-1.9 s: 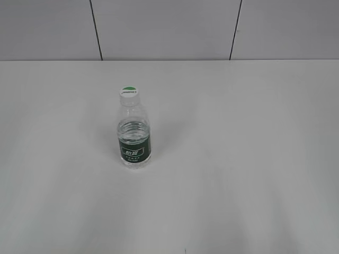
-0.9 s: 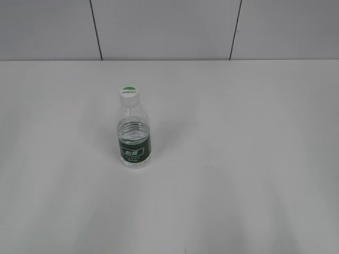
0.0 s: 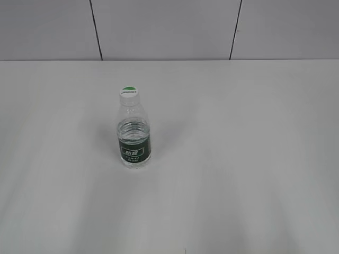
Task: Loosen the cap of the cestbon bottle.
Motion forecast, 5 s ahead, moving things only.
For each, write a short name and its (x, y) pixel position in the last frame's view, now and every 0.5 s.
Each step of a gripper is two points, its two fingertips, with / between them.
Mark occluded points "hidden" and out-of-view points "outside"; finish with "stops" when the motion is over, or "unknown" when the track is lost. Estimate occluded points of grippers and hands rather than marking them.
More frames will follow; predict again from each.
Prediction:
robot's left gripper: outside outside outside outside/(10, 76) (25, 115)/(51, 121) (79, 130)/(94, 145) (96, 121)/(103, 139) (105, 123)/(112, 144) (122, 124)/(128, 146) (138, 128)/(144, 149) (141, 135)/(146, 150)

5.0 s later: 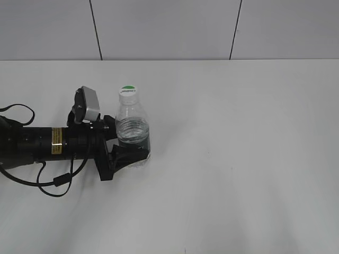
clear water bottle with green label: (132, 130) (139, 131) (169, 129) (204, 132) (204, 142) (203, 140) (203, 139) (203, 139) (203, 141) (202, 143) (202, 144)
white and green bottle cap: (128, 93) (134, 93) (168, 95) (209, 100) (209, 105) (207, 100) (207, 100) (207, 100) (208, 104) (208, 107) (209, 107)
robot's left gripper: (140, 134)/(146, 150) (143, 137)/(147, 151) (175, 139)/(179, 156) (211, 137)/(214, 157) (208, 147)/(213, 165) (209, 145)/(214, 162) (208, 146)/(214, 162) (208, 146)/(214, 163) (208, 147)/(214, 163) (207, 153)/(212, 170) (207, 153)/(212, 170)
robot's right gripper: outside outside outside outside outside outside outside (272, 81)/(295, 74) (230, 66)/(253, 63) (214, 87)/(236, 83) (204, 100)/(226, 95)

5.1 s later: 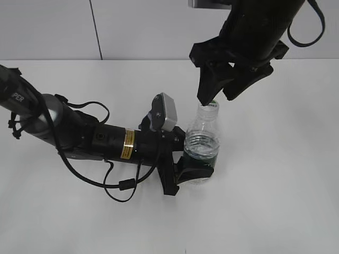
robot's right gripper: (203, 101)/(224, 96) (203, 96)/(222, 91) (200, 102)/(220, 97) (195, 110)/(214, 105) (198, 110)/(216, 105) (201, 110)/(215, 105) (208, 114)/(208, 101) (215, 113)/(205, 100) (207, 95)/(197, 69) (188, 86)/(217, 82) (193, 106)/(224, 103)

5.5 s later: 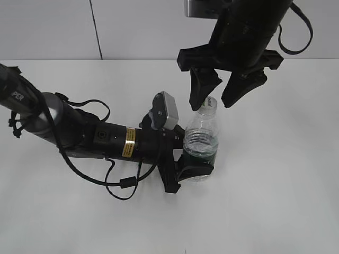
robot's right gripper: (195, 107)/(222, 104) (191, 114)/(217, 111) (193, 109)/(214, 106) (199, 104)/(212, 101) (194, 104)/(215, 100) (193, 109)/(215, 104) (196, 110)/(212, 106) (201, 113)/(206, 102) (208, 113)/(199, 100) (206, 118)/(197, 96) (200, 99)/(211, 78)

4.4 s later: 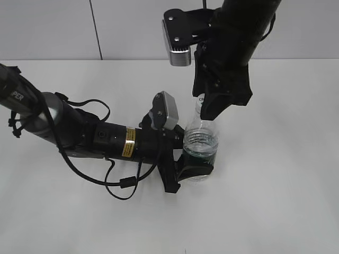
white and green bottle cap: (206, 103) (206, 103) (206, 103) (207, 103) (207, 103) (206, 102) (206, 89) (219, 63) (252, 49) (302, 66) (292, 100)
robot's right gripper: (206, 116)/(198, 98) (203, 104)/(206, 80) (191, 90)/(221, 86) (193, 98)/(225, 95) (190, 108)/(214, 107) (198, 109)/(211, 104) (209, 105)/(203, 92) (218, 71)/(213, 55) (241, 61)/(240, 46) (297, 65)/(308, 58) (282, 104)/(296, 103)

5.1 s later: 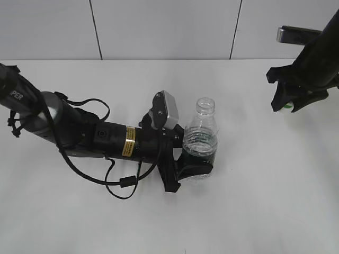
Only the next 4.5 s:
clear water bottle with green label: (200, 140) (193, 122) (192, 120) (191, 118) stops
white and green bottle cap: (286, 105) (267, 127) (259, 133) (251, 138) (247, 141) stops
robot's left gripper: (206, 150)/(211, 167) (197, 126)/(205, 141) (194, 122)/(203, 136) (194, 122)/(203, 136) (193, 120)/(205, 138) (189, 117)/(203, 138) (175, 123)/(187, 144) (159, 106)/(170, 127) (157, 115)/(166, 136) (139, 104)/(148, 124)
robot's right gripper: (277, 108)/(291, 108) (257, 130)/(269, 129) (243, 140)/(255, 139) (237, 137)/(258, 135) (237, 138)/(259, 136) (238, 142)/(261, 139) (238, 142)/(261, 140) (243, 138)/(266, 134) (254, 127)/(277, 120) (265, 130)/(288, 123)

